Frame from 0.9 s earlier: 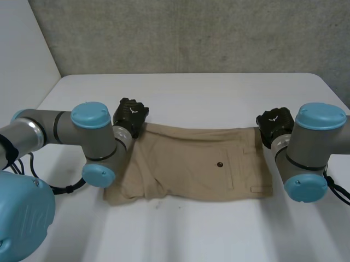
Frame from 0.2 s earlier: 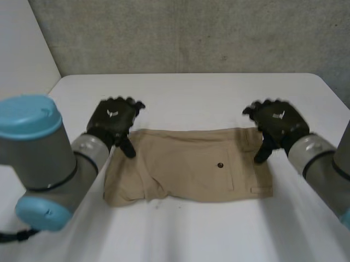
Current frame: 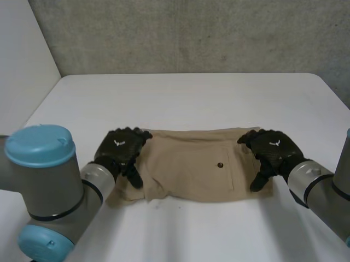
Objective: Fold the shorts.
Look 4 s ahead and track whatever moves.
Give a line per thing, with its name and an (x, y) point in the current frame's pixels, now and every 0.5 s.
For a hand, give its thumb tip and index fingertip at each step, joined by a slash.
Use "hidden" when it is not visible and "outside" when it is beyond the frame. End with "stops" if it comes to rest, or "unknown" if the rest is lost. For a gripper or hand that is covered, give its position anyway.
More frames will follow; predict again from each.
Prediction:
tan shorts: (189, 164) (188, 165) (188, 164) (189, 164) (196, 166) (218, 174) (194, 185) (195, 185) (200, 188)
left black-gloved robot hand: (139, 186)/(151, 136) (121, 198)/(129, 154) (116, 180)/(129, 129) (115, 186)/(128, 135) (114, 189)/(127, 137) (109, 188)/(121, 134) (119, 161)/(129, 105) (169, 188)/(174, 135) (174, 218)/(173, 165)
right black-gloved robot hand: (254, 189)/(239, 141) (259, 190)/(249, 147) (273, 177)/(259, 133) (267, 184)/(256, 157) (277, 176)/(271, 161) (275, 123)/(263, 111) (198, 210)/(154, 164) (223, 166)/(202, 119) (226, 197)/(202, 158)

